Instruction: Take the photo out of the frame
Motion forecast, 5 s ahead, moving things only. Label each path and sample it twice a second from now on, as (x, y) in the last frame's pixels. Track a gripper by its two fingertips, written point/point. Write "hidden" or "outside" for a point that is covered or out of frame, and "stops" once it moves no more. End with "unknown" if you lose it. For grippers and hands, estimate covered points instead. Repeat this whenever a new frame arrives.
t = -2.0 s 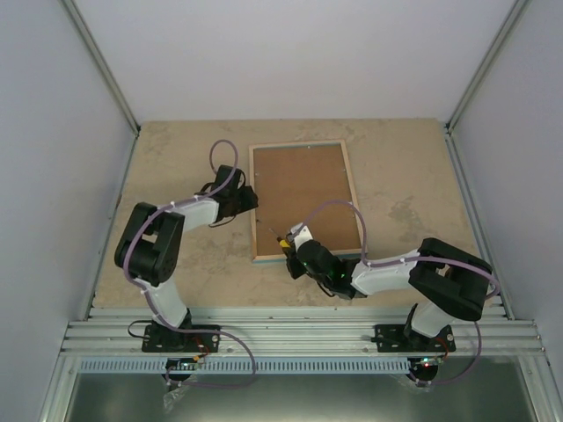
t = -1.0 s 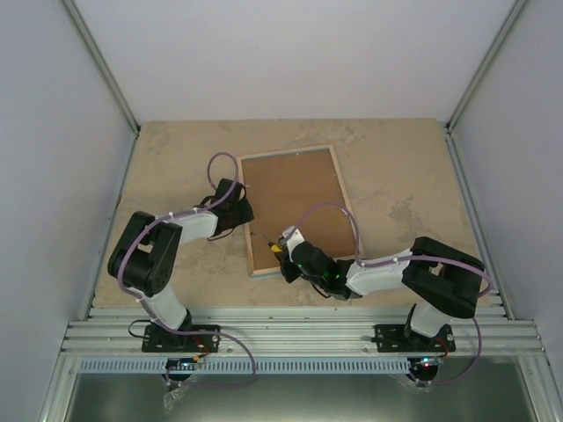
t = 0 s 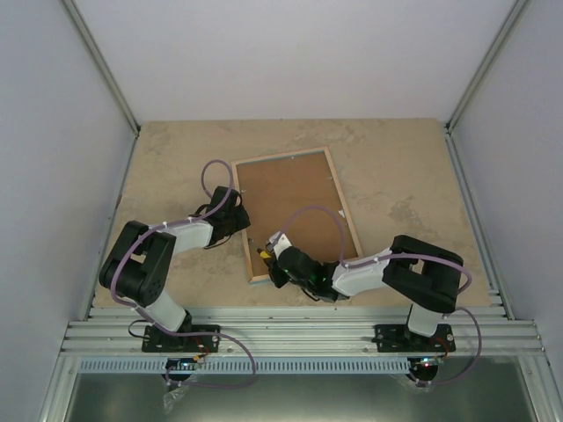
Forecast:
wooden picture frame: (292, 211) (291, 209) (289, 206) (289, 205) (302, 212) (306, 222) (308, 230) stops
yellow and black screwdriver: (262, 252) (260, 251) (255, 248) (254, 245) (264, 225) (274, 226) (280, 227) (276, 222) (270, 218) (266, 217) (264, 215)
robot's left gripper: (240, 219)/(244, 218) (240, 217)/(244, 216) (239, 214)/(242, 212) (238, 212)/(242, 210) (250, 218)/(254, 216) (250, 220)/(254, 218) (252, 235)/(257, 233) (247, 225)/(258, 221) (250, 222)/(255, 220) stops
robot's right gripper: (265, 260)/(269, 257) (263, 258)/(267, 255) (257, 255)/(262, 252) (256, 252)/(261, 250) (265, 229)/(270, 228) (280, 232)/(285, 230) (283, 235)/(288, 233) (279, 229)/(284, 227) (273, 225)/(278, 223) (268, 225)/(273, 223) (266, 223)/(271, 221)

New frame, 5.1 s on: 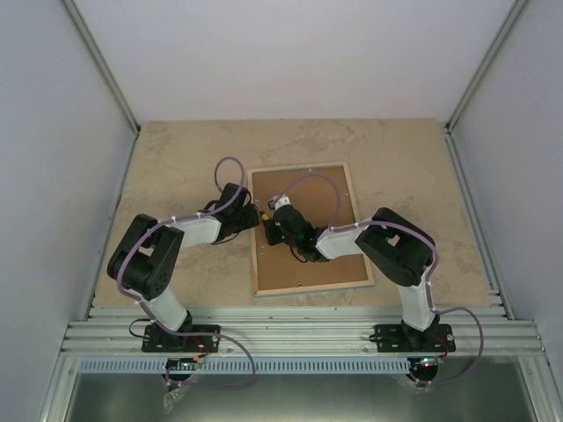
wooden picture frame: (305, 226) (304, 222) (311, 231) (307, 235) (304, 232) (304, 236) (304, 236) (304, 236) (304, 236) (311, 230) (319, 223)
yellow and black screwdriver: (263, 215) (261, 211) (264, 198) (290, 184) (309, 200) (314, 199) (316, 198) (315, 200) (314, 201) (313, 202) (309, 204)
robot's left gripper: (251, 218)/(255, 217) (249, 216)/(253, 214) (256, 220)/(260, 219) (252, 226)/(256, 224) (248, 239)/(251, 236) (235, 243)/(248, 232) (237, 198)/(264, 193) (247, 180)/(273, 184) (256, 183)/(275, 187) (258, 190)/(265, 191) (246, 212)/(251, 212)
robot's right gripper: (265, 222)/(270, 220) (263, 216)/(267, 215) (265, 203)/(270, 202) (291, 190)/(295, 189) (311, 208)/(316, 206) (317, 206)/(322, 204) (318, 206)/(323, 204) (316, 207)/(321, 205) (316, 208)/(321, 206) (315, 209)/(320, 207) (313, 211)/(318, 209)

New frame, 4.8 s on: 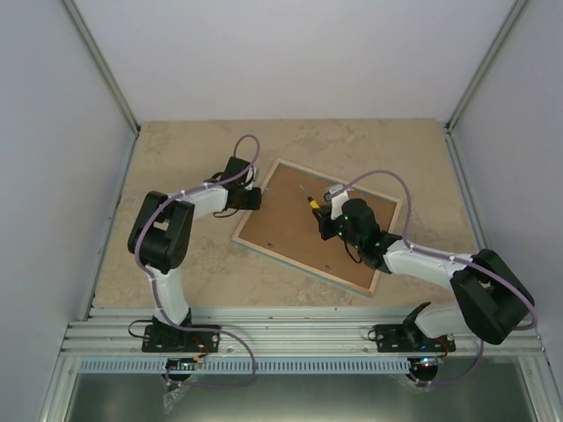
yellow and black screwdriver: (312, 202) (304, 205) (292, 215) (281, 224) (274, 231) (271, 233) (268, 233) (271, 234) (276, 227) (275, 232) (270, 233)
robot's left gripper: (252, 201)/(258, 201) (244, 224)/(249, 223) (249, 235)/(258, 233) (249, 227)/(258, 225) (252, 229)/(256, 228) stops
robot's right gripper: (314, 210)/(319, 208) (308, 214)/(313, 211) (294, 222)/(298, 219) (284, 231)/(288, 228) (278, 239)/(282, 236) (273, 239)/(277, 236) (270, 239)/(274, 237) (274, 241)/(279, 239) (279, 233)/(284, 232) (276, 239)/(281, 237) (272, 239)/(276, 237)

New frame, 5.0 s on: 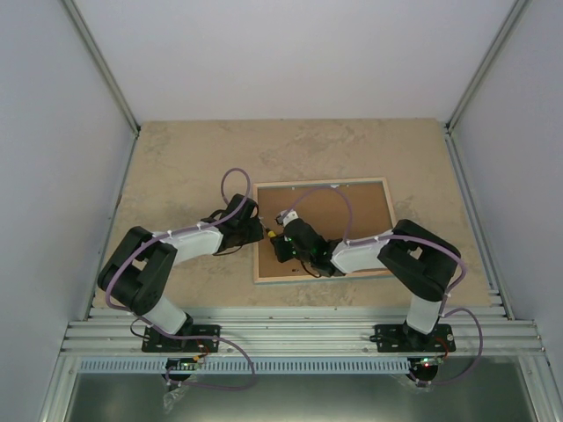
wooden picture frame: (325, 229) (322, 225) (321, 222) (317, 219) (317, 222) (325, 233) stops
robot's left gripper: (254, 232)/(258, 231) (254, 231)/(258, 230) (254, 232)/(258, 230) (253, 234)/(256, 233) (249, 235)/(253, 233) (255, 243)/(259, 242) stops

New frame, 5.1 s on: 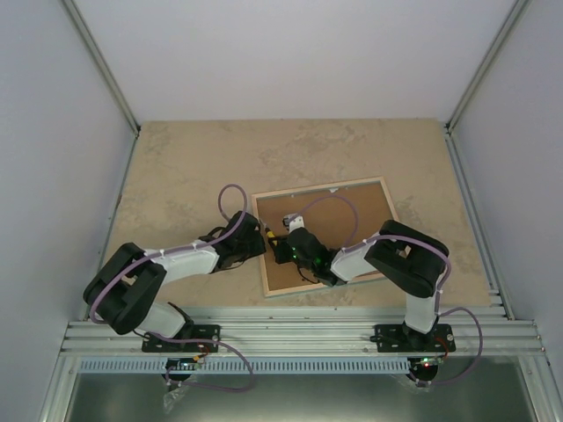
wooden picture frame: (327, 234) (329, 239) (319, 236) (318, 236) (318, 236) (319, 236) (320, 238) (321, 241) (322, 241) (322, 231) (304, 203)
yellow and black screwdriver: (269, 233) (285, 209) (313, 202) (313, 206) (312, 207) (312, 207) (312, 207) (310, 208) (310, 209) (308, 210) (300, 213)
robot's left gripper: (259, 245)/(263, 243) (259, 248)/(263, 247) (249, 257)/(257, 253) (233, 219)/(255, 211) (240, 198)/(264, 199) (252, 200)/(271, 204) (254, 208)/(265, 210) (248, 222)/(265, 222) (251, 220)/(268, 222) (257, 222)/(265, 223) (249, 232)/(255, 231)
robot's right gripper: (270, 240)/(274, 239) (286, 216)/(291, 215) (313, 210)/(319, 208) (314, 213)/(319, 211) (313, 214)/(318, 212) (313, 214)/(318, 212) (313, 214)/(318, 212) (312, 215)/(317, 213) (311, 216)/(316, 213) (310, 217)/(315, 214) (303, 220)/(308, 217)

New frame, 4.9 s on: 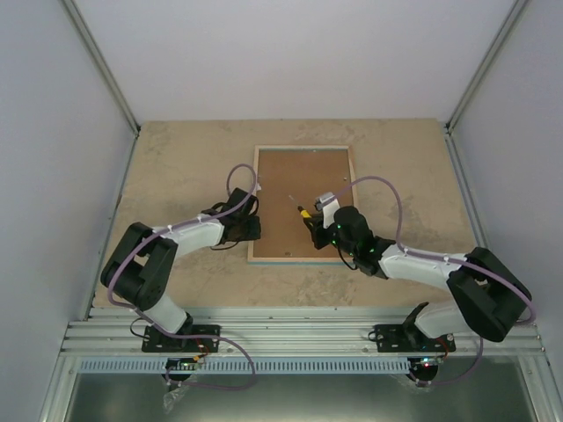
yellow and black screwdriver: (303, 212) (283, 224) (276, 232) (274, 237) (273, 237) (273, 238) (272, 238) (271, 237) (271, 235) (274, 233) (281, 229)
robot's left gripper: (249, 230)/(256, 230) (248, 234)/(256, 233) (250, 236)/(255, 235) (252, 237)/(256, 236) (256, 238)/(260, 237) (260, 239)/(264, 238) (258, 238)/(263, 237) (258, 239)/(262, 237) (256, 238)/(260, 237) (254, 240)/(259, 238) (257, 246)/(261, 245)
robot's right gripper: (305, 219)/(310, 217) (285, 231)/(289, 228) (277, 239)/(281, 236) (276, 242)/(280, 239) (275, 243)/(280, 240) (276, 244)/(281, 243) (273, 244)/(277, 243) (273, 243)/(277, 242) (273, 240)/(277, 239) (273, 239)/(277, 237) (286, 231)/(290, 230)

